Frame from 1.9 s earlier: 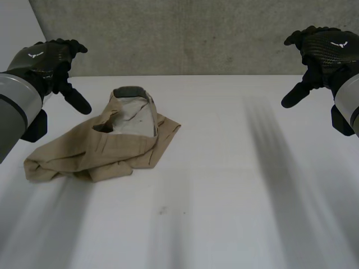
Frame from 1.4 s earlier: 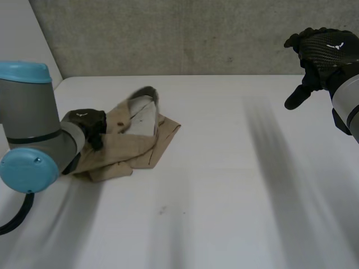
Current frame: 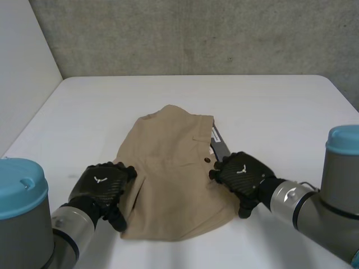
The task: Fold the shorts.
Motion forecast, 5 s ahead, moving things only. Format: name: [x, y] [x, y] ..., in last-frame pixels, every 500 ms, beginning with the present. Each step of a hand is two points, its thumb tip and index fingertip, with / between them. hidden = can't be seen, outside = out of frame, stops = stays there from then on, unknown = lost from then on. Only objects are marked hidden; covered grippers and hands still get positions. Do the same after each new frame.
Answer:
tan shorts: [176, 177] [177, 173] [177, 169] [175, 160] [165, 129] [172, 110] [190, 148] [189, 148] [188, 149] [187, 150] [190, 155]
left black-gloved robot hand: [122, 229]/[134, 175] [124, 212]/[137, 170] [125, 195]/[140, 166] [121, 165]/[135, 144] [96, 95]/[102, 71] [93, 109]/[94, 89] [114, 185]/[119, 161] [112, 191]/[118, 168] [110, 197]/[117, 174] [109, 192]/[115, 173] [107, 179]/[113, 157]
right black-gloved robot hand: [243, 216]/[211, 175] [241, 205]/[216, 174] [238, 195]/[221, 173] [236, 175]/[226, 160] [242, 123]/[230, 103] [250, 110]/[240, 91] [245, 175]/[239, 160] [246, 176]/[241, 161] [247, 176]/[243, 162] [248, 177]/[245, 163] [263, 194]/[244, 157]

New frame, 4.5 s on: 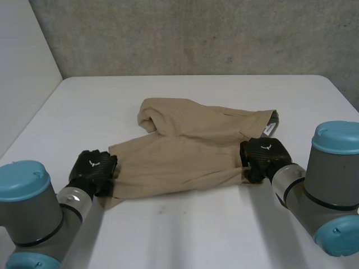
tan shorts: [187, 150] [190, 155] [188, 154] [186, 117] [183, 80] [187, 109] [161, 68] [183, 133] [185, 172] [181, 170] [181, 171]
left black-gloved robot hand: [109, 192]/[115, 173] [107, 179]/[113, 157] [105, 175]/[112, 157] outside outside [87, 31]/[90, 17] [79, 34]/[82, 19] [112, 180]/[120, 163] [103, 227]/[118, 208] [111, 178]/[118, 169] [112, 181]/[118, 172]
right black-gloved robot hand: [248, 177]/[245, 163] [263, 194]/[244, 157] [247, 210]/[232, 177] outside outside [263, 53]/[259, 32] [266, 54]/[262, 35] [259, 168]/[242, 144] [301, 224]/[269, 194] [277, 197]/[260, 163] [279, 203]/[263, 179]

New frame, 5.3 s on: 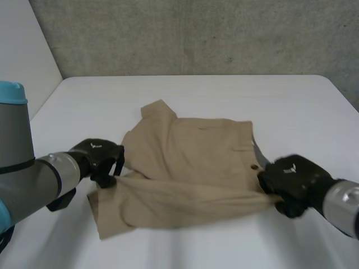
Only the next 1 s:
tan shorts: [181, 172] [198, 176] [200, 160]
left black-gloved robot hand: [112, 182]/[117, 174] [121, 152]/[127, 145] [141, 114]/[149, 84]
right black-gloved robot hand: [279, 207]/[265, 189] [292, 182]/[276, 165] [276, 131]/[267, 99]

